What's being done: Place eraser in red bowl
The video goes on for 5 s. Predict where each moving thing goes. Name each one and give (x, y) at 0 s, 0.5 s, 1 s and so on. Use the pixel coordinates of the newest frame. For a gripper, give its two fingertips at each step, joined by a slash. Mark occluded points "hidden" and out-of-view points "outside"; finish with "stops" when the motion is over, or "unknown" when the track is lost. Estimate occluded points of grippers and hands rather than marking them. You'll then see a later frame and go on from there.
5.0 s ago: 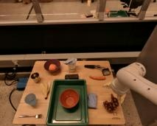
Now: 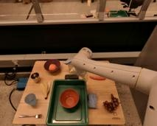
robot gripper: (70, 72)/(86, 80) (70, 74)/(85, 82) (69, 76)/(85, 84) (67, 69)/(83, 77) (65, 65)/(82, 73) (65, 65)/(82, 73) (66, 65)/(82, 73) (67, 66)/(83, 74) (68, 68)/(83, 76) (68, 69)/(82, 78) (68, 69)/(82, 78)

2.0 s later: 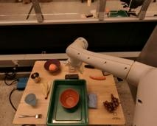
robot gripper: (65, 65)/(82, 73) (65, 65)/(82, 73) (66, 65)/(82, 73) (67, 66)/(83, 74) (68, 68)/(83, 76) (68, 69)/(82, 78) (68, 69)/(82, 78) (68, 70)/(82, 79) (69, 70)/(82, 79) (69, 71)/(82, 80) (69, 71)/(81, 80)

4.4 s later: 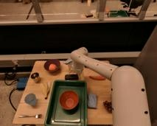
robot gripper: (69, 71)/(82, 80) (69, 71)/(81, 80) (70, 71)/(80, 79) (70, 71)/(79, 79) (71, 71)/(78, 79) (71, 71)/(77, 79) (72, 72)/(76, 79) (72, 73)/(76, 80) (72, 74)/(76, 80) (69, 70)/(75, 77) (69, 69)/(79, 77)

